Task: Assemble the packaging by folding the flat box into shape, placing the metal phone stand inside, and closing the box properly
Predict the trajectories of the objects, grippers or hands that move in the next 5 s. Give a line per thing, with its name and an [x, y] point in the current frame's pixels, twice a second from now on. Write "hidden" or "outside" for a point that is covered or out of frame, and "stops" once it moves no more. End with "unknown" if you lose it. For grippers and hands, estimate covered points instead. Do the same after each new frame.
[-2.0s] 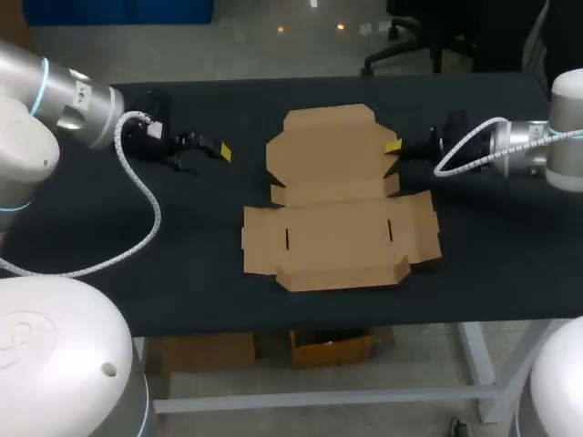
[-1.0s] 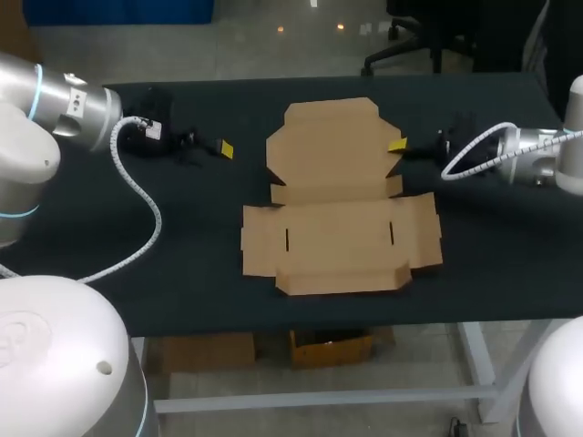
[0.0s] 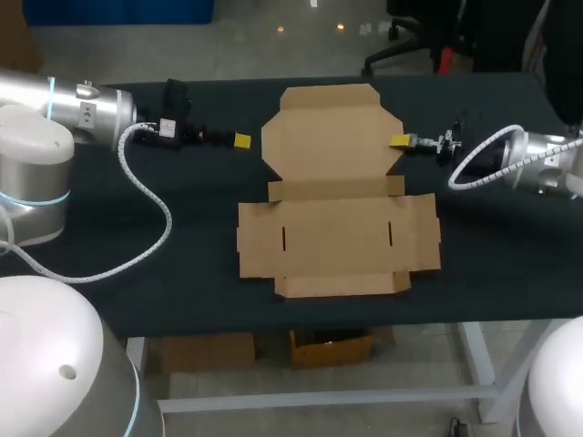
brown cardboard box: [336, 196] [333, 192] [331, 188] [328, 185] [325, 184] [323, 183] [322, 182] [322, 180] [321, 176] [321, 170] [323, 161]
robot's left gripper: [236, 139] [249, 138] [262, 140] [272, 142] [281, 140] [289, 139] [291, 138] [291, 137] [292, 137] [290, 132] [291, 122]
robot's right gripper: [397, 143] [394, 140] [392, 138] [390, 135] [387, 134] [385, 132] [384, 131] [385, 130] [386, 129] [401, 130] [421, 136]

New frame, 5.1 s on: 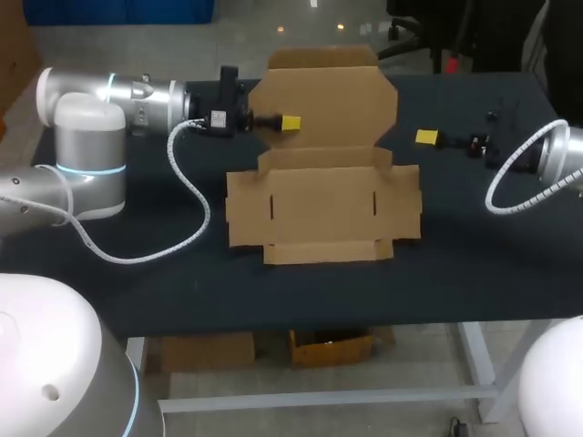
brown cardboard box: [323, 159] [328, 148] [332, 138] [332, 136] [332, 134] [333, 132] [334, 132] [336, 135] stops
robot's left gripper: [292, 120] [297, 108] [302, 100] [302, 96] [302, 94] [304, 94] [303, 98] [307, 103] stops
robot's right gripper: [424, 138] [436, 152] [445, 171] [449, 175] [444, 173] [452, 182] [446, 188] [441, 195] [435, 199] [417, 212] [407, 215]

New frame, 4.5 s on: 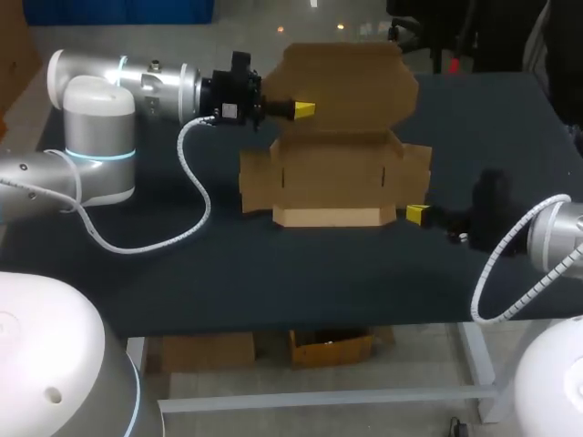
robot's right gripper: [417, 212] [407, 215] [376, 224] [359, 228] [345, 229] [336, 229] [335, 223] stops

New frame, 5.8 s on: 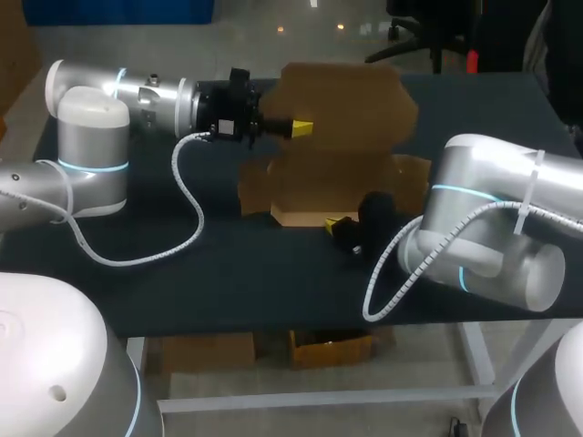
robot's left gripper: [304, 124] [306, 131] [306, 139] [304, 143] [305, 147] stops
robot's right gripper: [334, 224] [334, 224] [334, 224] [334, 224] [334, 224] [334, 224] [334, 224] [334, 224] [334, 227] [353, 243] [381, 254]

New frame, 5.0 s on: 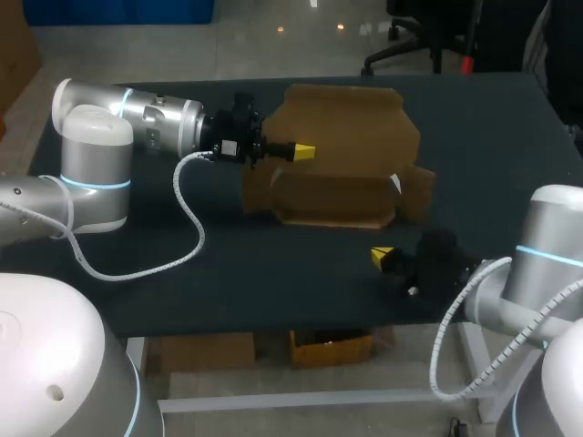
robot's right gripper: [381, 254] [415, 258] [442, 247] [452, 235] [457, 225] [450, 215] [436, 205] [431, 201] [428, 200] [424, 198] [423, 199]

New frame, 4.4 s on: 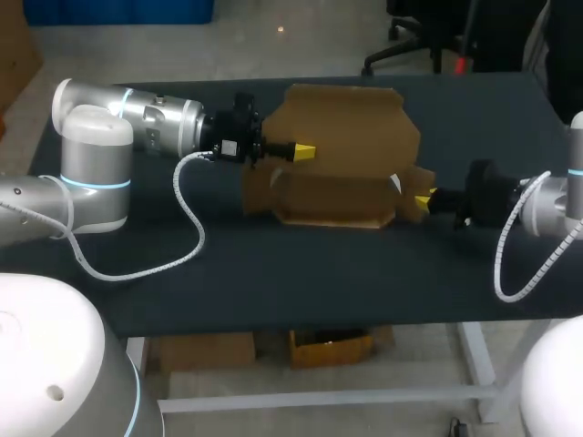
robot's right gripper: [425, 198] [424, 198] [423, 200] [422, 203] [421, 207] [422, 209] [419, 207] [417, 206] [414, 204] [412, 207] [406, 209]

